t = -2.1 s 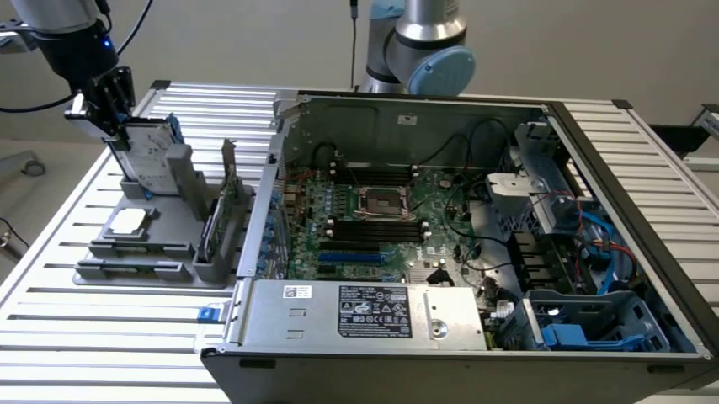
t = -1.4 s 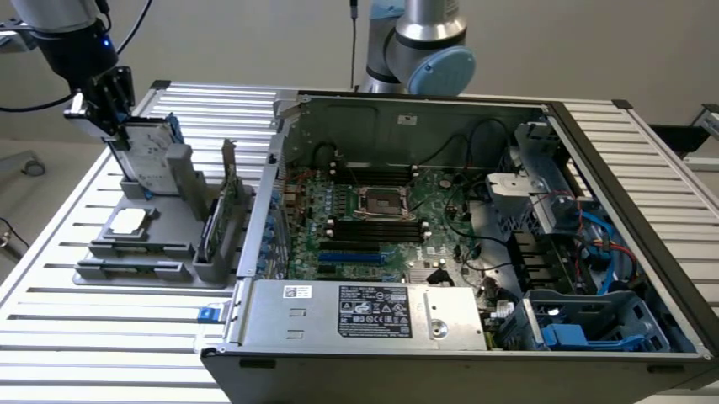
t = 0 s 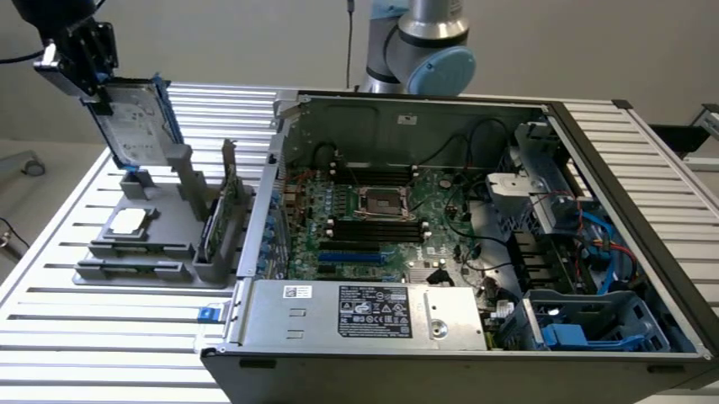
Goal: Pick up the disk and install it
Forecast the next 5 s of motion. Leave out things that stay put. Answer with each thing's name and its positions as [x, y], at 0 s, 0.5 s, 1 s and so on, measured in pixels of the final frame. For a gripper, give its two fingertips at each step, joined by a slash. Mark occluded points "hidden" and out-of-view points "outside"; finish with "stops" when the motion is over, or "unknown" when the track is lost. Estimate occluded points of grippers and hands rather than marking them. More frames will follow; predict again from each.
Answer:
hard disk in blue caddy: [137, 122] [138, 109] [144, 97] [156, 84] [170, 77] [184, 72] [196, 64] [208, 56] [221, 46] [239, 34] [257, 26]
gripper: [115, 107]/[108, 117] [114, 93]/[107, 102] [123, 79]/[116, 89] [134, 66]/[127, 75] [148, 59]/[141, 68] [162, 56]/[156, 65] [171, 58]/[166, 67] [184, 41]/[178, 50] [197, 24]/[191, 32] [213, 10]/[208, 19] [231, 3]/[227, 12]

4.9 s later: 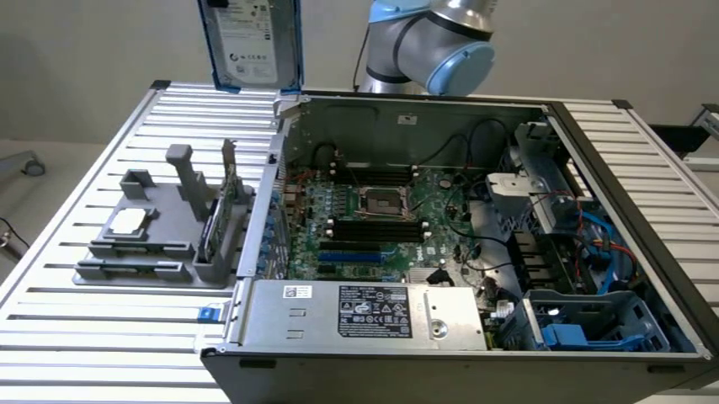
hard disk in blue caddy: [253, 27] [272, 22] [292, 17] [313, 12] [332, 8] [339, 8] [346, 8] [352, 9] [359, 10] [366, 12] [377, 14]
gripper: [228, 5]/[223, 13] outside/[243, 7] outside/[263, 0] outside outside outside outside outside outside outside outside

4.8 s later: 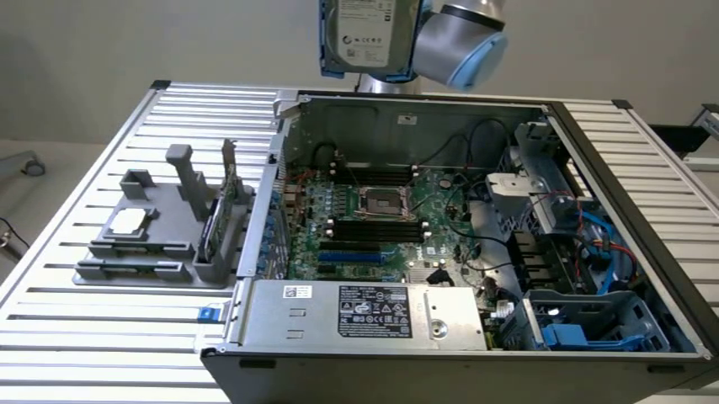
hard disk in blue caddy: [370, 12] [388, 17] [401, 22] [410, 27] [422, 34] [435, 43] [448, 52] [464, 59] [480, 67] [499, 77] [518, 86]
gripper: outside outside outside/[378, 2] outside/[385, 8] [395, 4]/[397, 14] [404, 13]/[407, 24] [419, 23]/[423, 35] [435, 34]/[439, 46] [450, 44]/[455, 58] [466, 55]/[472, 69] [481, 67]/[488, 82]

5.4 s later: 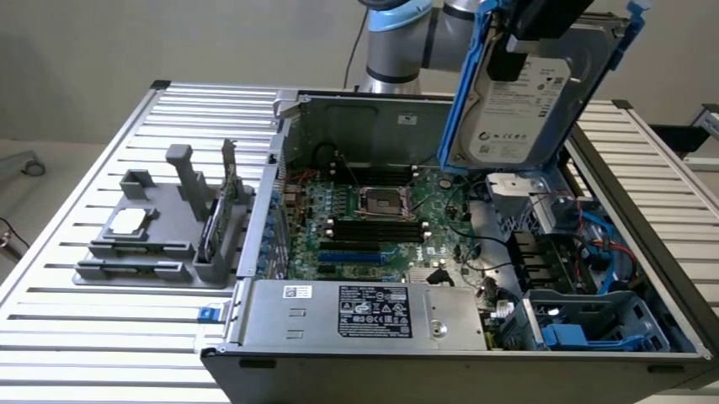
hard disk in blue caddy: [532, 94] [553, 107] [574, 121] [595, 135] [616, 151] [639, 174] [658, 194] [674, 210] [682, 224] [686, 236] [682, 243]
gripper: [494, 77]/[501, 93] [510, 91]/[519, 109] [527, 107]/[536, 125] [544, 123]/[555, 143] [563, 141]/[576, 163] [584, 161]/[598, 184] [606, 182]/[621, 208] [617, 192]/[633, 218] [627, 202]/[643, 227] [627, 215]/[643, 241] [623, 226]/[638, 252]

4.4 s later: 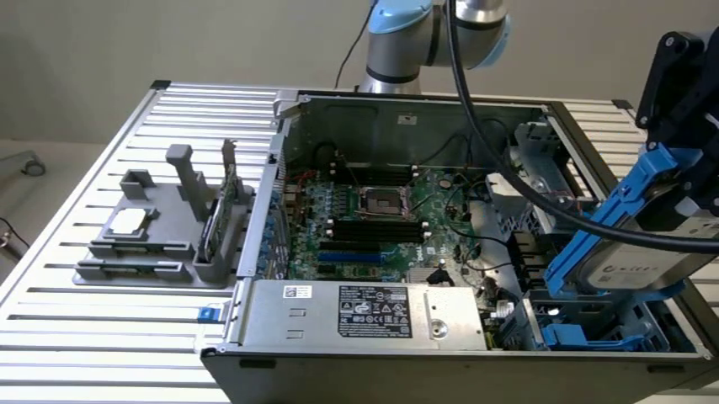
hard disk in blue caddy: [686, 235] [682, 242] [678, 249] [675, 255] [673, 257] [670, 259] [668, 260] [666, 262] [664, 264] [661, 267] [658, 269]
gripper: [628, 213]/[644, 238] [624, 224]/[639, 250] [620, 231]/[635, 256] [620, 231]/[635, 256] [618, 233]/[633, 258] [615, 234]/[630, 259] [613, 236]/[627, 261] [612, 238]/[626, 263] [612, 240]/[626, 266] [609, 244]/[622, 269] [607, 246]/[620, 271]

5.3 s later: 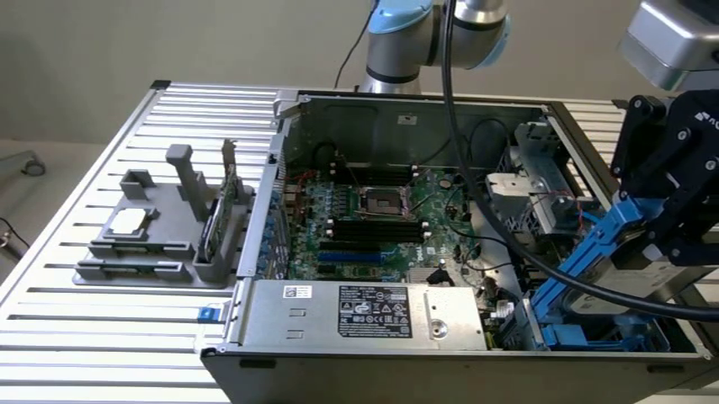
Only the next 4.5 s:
hard disk in blue caddy: [657, 270] [654, 274] [651, 277] [647, 279] [645, 281] [642, 282] [625, 299] [589, 326] [582, 331] [582, 331]
gripper: [606, 247]/[619, 272] [603, 250]/[616, 275] [600, 253]/[612, 278] [596, 254]/[608, 278] [594, 255]/[605, 280] [591, 257]/[603, 282] [588, 255]/[603, 287] [586, 253]/[604, 292] [586, 255]/[602, 290] [590, 265]/[597, 279]

